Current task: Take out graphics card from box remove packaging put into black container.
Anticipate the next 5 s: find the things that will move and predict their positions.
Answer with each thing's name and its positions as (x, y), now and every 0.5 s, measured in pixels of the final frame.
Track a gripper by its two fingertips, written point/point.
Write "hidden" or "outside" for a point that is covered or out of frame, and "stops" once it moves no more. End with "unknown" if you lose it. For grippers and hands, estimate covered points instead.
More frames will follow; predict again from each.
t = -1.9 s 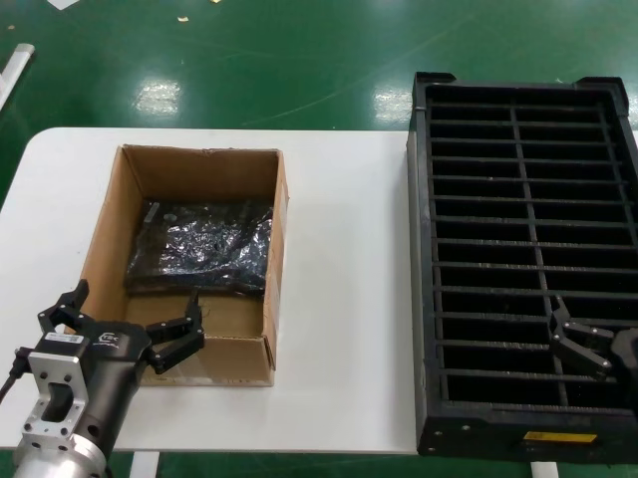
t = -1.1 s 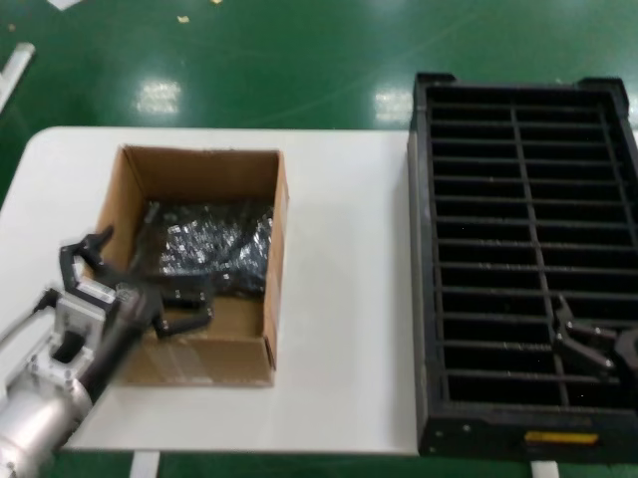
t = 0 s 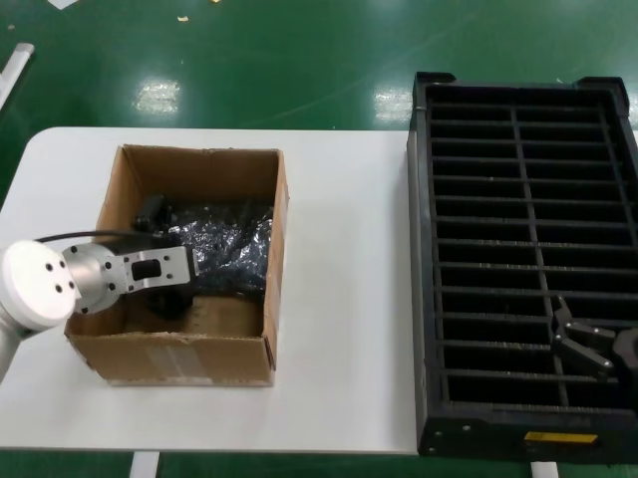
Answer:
translucent anti-static bag: (202, 246) (202, 246) (202, 246) (202, 245) (198, 237) (190, 197) (199, 179) (219, 199) (228, 208) stops
graphics card: (199, 249) (199, 249) (199, 249) (199, 247) (194, 239) (184, 200) (191, 182) (213, 201) (223, 210) stops
robot's left gripper: (182, 202)/(195, 283) (186, 205)/(195, 266) (185, 216)/(188, 245) (182, 216)/(183, 226) (184, 204)/(185, 209) (167, 151)/(168, 156) (160, 118)/(161, 124) (209, 167)/(210, 173) stops
robot's right gripper: (552, 304)/outside (552, 304)/outside (552, 304)/outside (552, 304)/outside (552, 304)/outside (552, 304)/outside (552, 304)/outside (552, 304)/outside (506, 268)/(612, 247) (423, 197)/(515, 164) (366, 186)/(426, 159)

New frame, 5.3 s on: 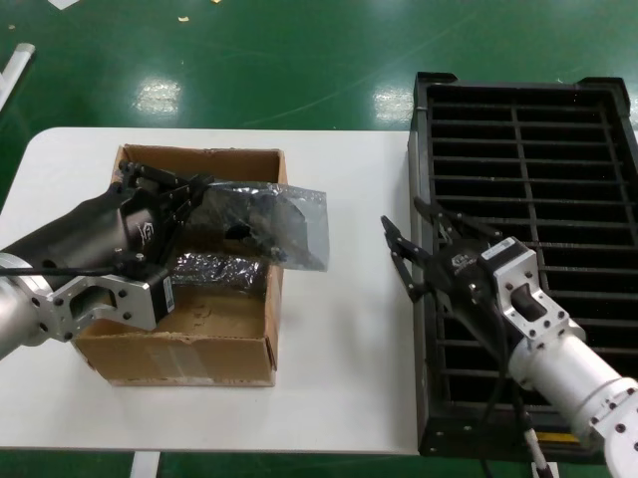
robot's right gripper: (380, 229)/(415, 208) (361, 247)/(371, 238) (320, 235)/(324, 231) (302, 227)/(305, 224) (279, 239)/(282, 235) (266, 247)/(269, 243) (263, 255)/(271, 241) (247, 243)/(258, 228) (250, 241)/(257, 231) (258, 255)/(264, 244) (276, 253)/(281, 242)

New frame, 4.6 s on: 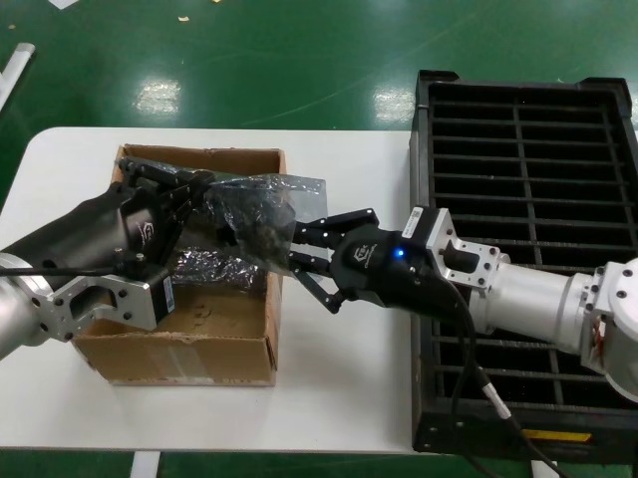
translucent anti-static bag: (225, 212) (225, 213) (224, 215) (233, 206) (242, 196) (244, 193) stops
graphics card: (223, 214) (235, 217) (242, 223) (325, 213) (407, 202) (410, 202) (410, 255) (413, 273) (460, 317) (490, 350) (496, 352)
robot's right gripper: (262, 254)/(268, 243) (276, 254)/(282, 243) (282, 262)/(287, 250) (367, 271)/(374, 259) (460, 238)/(468, 227) (454, 235)/(462, 224) (457, 273)/(460, 259) (471, 288)/(471, 274) (509, 314)/(507, 300) (561, 363)/(556, 348) (545, 342)/(543, 330)

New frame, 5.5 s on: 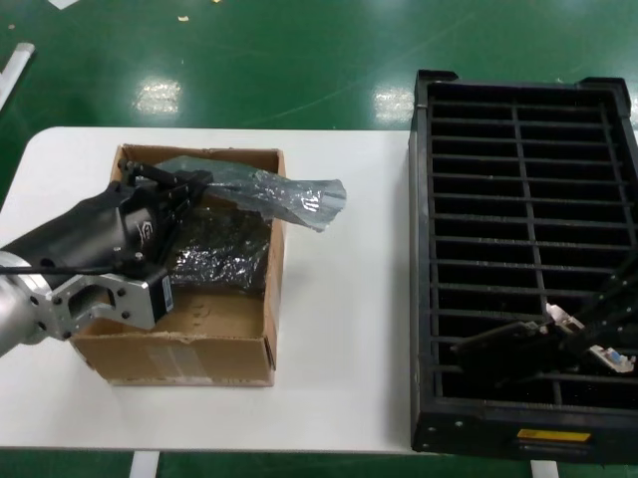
translucent anti-static bag: (245, 189) (245, 189) (245, 189) (245, 189) (245, 189) (245, 189) (245, 189) (245, 189) (245, 189) (267, 180) (304, 165)
graphics card: (529, 352) (545, 357) (551, 360) (546, 361) (536, 364) (513, 370) (516, 375) (503, 386) (499, 393) stops
robot's right gripper: (582, 352)/(581, 341) (597, 356)/(596, 344) (600, 352)/(597, 340) (593, 351)/(590, 340) (570, 355)/(567, 343) (549, 363)/(545, 351) (551, 371)/(548, 359) (536, 376)/(532, 365) (539, 380)/(529, 351) (499, 355)/(495, 289) (489, 271)/(525, 191)

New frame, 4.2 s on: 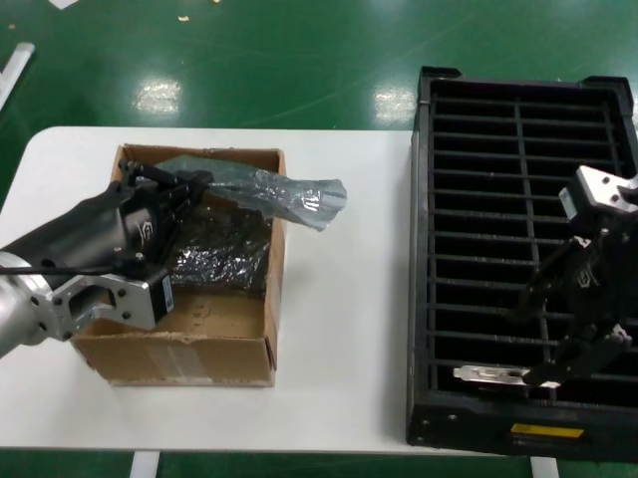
translucent anti-static bag: (245, 189) (282, 174) (319, 159) (348, 156) (343, 202) (340, 241) (344, 252) (348, 262) (352, 271) stops
robot's left gripper: (209, 167)/(210, 173) (209, 167)/(210, 173) (210, 167)/(210, 173) (295, 144)/(298, 149) (325, 251)/(330, 253) (310, 237)/(314, 237) (307, 225)/(316, 225) (305, 203)/(330, 207) (135, 10)/(212, 63) (151, 31)/(250, 104) (175, 76)/(279, 145)
robot's right gripper: (535, 381)/(523, 340) (488, 322)/(500, 242) (495, 254)/(538, 175) (497, 256)/(543, 173) (497, 256)/(543, 173) (497, 256)/(543, 173) (497, 256)/(543, 173) (497, 256)/(543, 173) (497, 256)/(542, 173) (467, 251)/(523, 173) (447, 245)/(518, 179)

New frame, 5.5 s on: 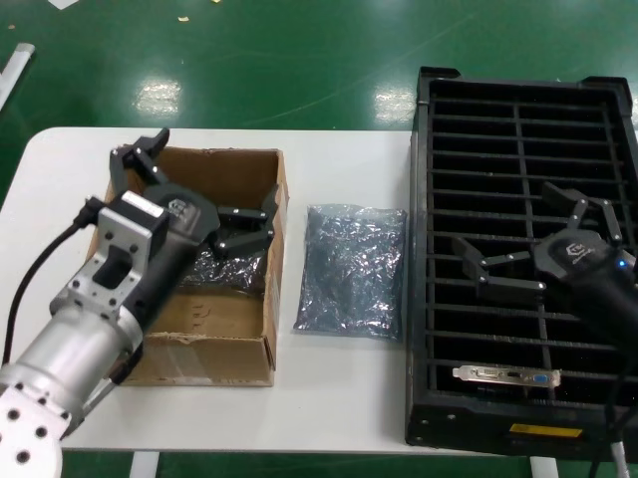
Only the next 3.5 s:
robot's left gripper: (168, 125)/(275, 179) (136, 186)/(245, 221) (94, 264)/(202, 278) (87, 278)/(195, 289) stops
robot's right gripper: (454, 247)/(538, 196) (486, 262)/(581, 231) (537, 296)/outside (546, 304)/outside stops

